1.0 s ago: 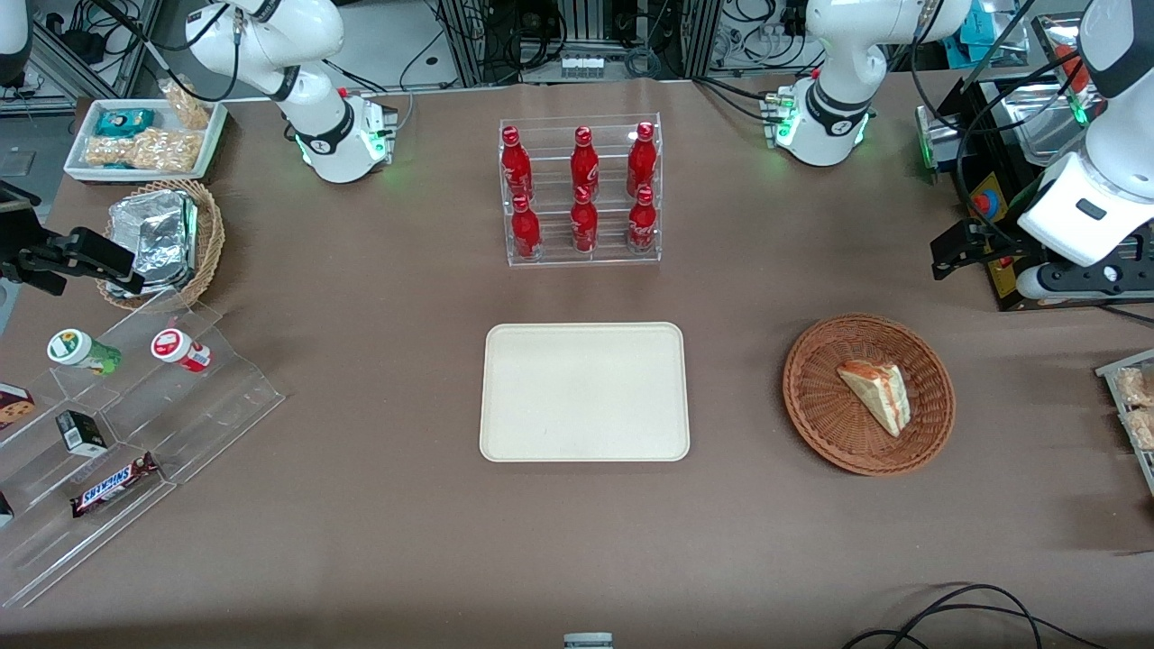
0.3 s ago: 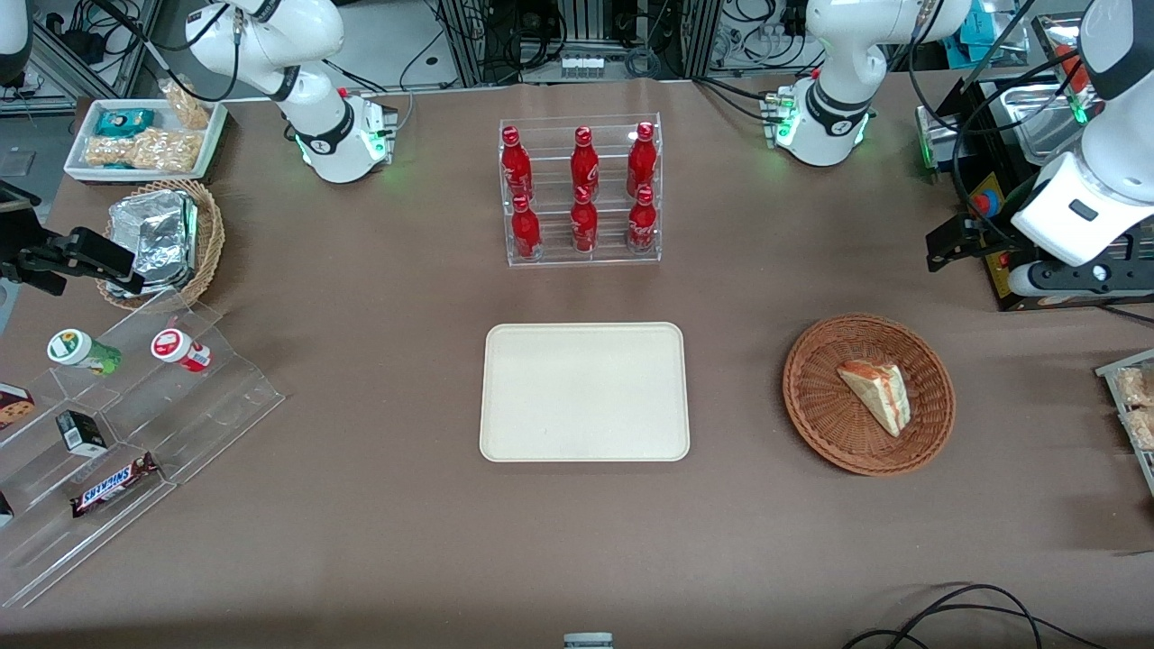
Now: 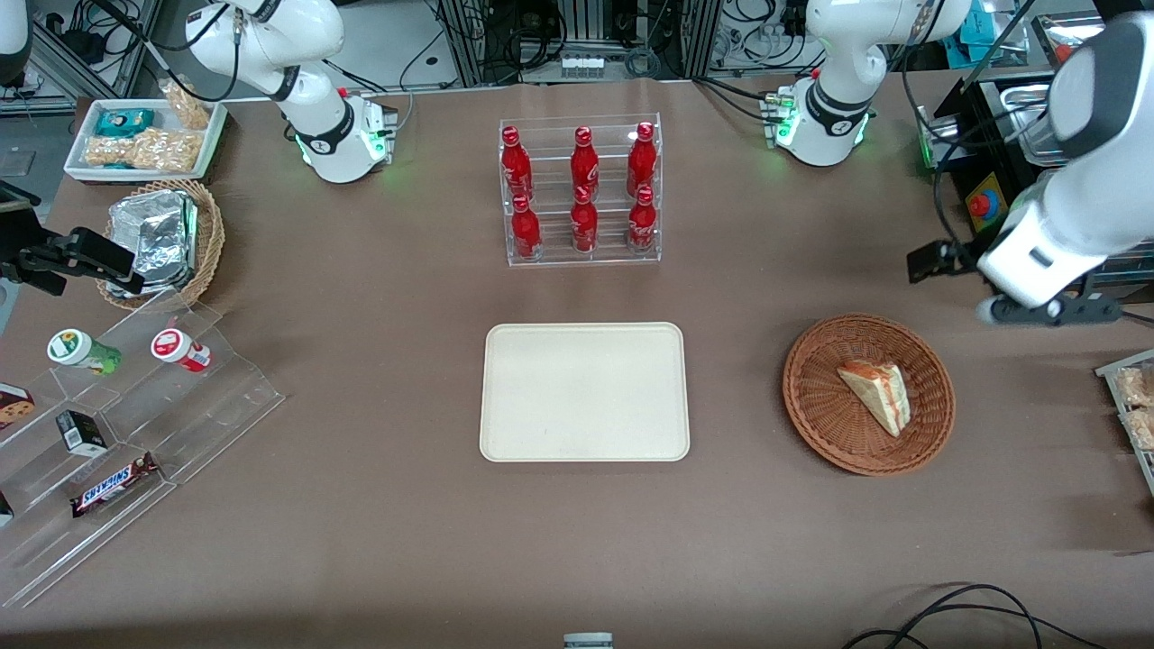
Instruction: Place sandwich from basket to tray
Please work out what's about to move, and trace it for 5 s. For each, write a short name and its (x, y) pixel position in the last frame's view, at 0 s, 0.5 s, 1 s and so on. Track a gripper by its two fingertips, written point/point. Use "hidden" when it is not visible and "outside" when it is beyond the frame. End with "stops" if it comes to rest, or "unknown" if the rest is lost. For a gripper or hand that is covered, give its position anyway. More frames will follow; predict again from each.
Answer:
triangular sandwich: (876, 393) (876, 393) (876, 393) (879, 393) (804, 399) (708, 406) (641, 405) (598, 396) (581, 393) stops
right gripper: (992, 315)/(1058, 315) (927, 385)/(982, 382) (919, 408)/(951, 379) (911, 410)/(933, 383) (819, 414)/(841, 396) (705, 417)/(730, 411) (629, 413)/(657, 413) (584, 404)/(612, 404) (608, 399)/(642, 394) (678, 396)/(719, 385) (747, 393)/(797, 375)

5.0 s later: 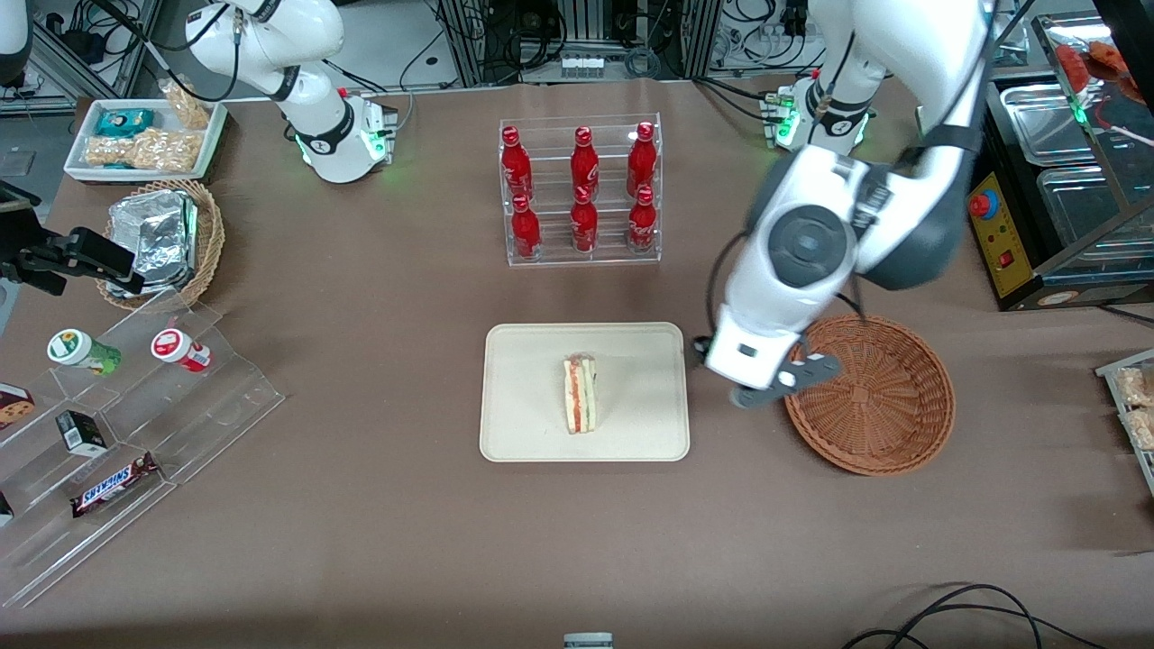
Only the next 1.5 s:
right gripper: (750, 393)/(801, 375) (841, 360)/(897, 348) (931, 327)/(993, 321) (1021, 294)/(1090, 294)

